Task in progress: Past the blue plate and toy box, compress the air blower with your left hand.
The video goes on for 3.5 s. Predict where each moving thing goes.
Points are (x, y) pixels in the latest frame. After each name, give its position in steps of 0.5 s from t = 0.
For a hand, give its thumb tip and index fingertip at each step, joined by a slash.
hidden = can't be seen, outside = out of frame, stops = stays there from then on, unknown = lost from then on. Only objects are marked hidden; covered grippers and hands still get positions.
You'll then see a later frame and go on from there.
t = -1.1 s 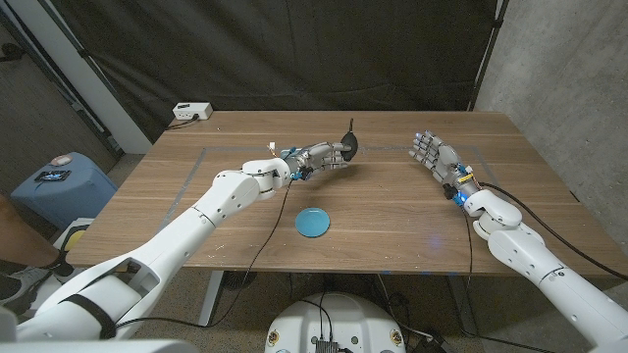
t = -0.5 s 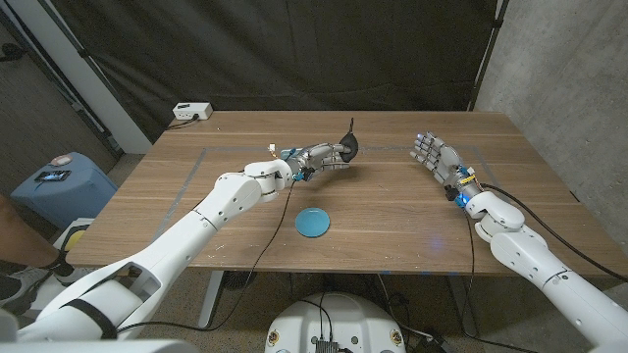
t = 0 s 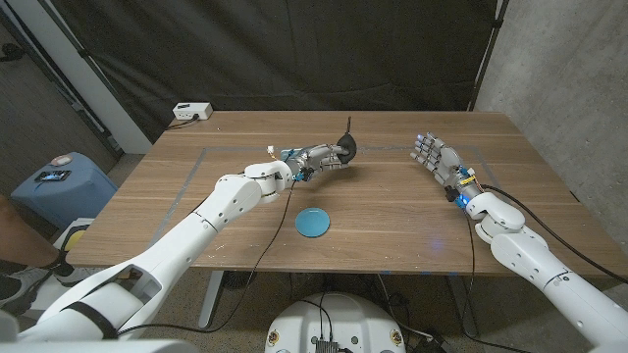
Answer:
right robot hand: (429, 134)/(418, 137) (427, 135)/(416, 138) (427, 135)/(415, 138) (424, 135)/(413, 138) (420, 135)/(409, 138) (418, 134)/(407, 138) stops

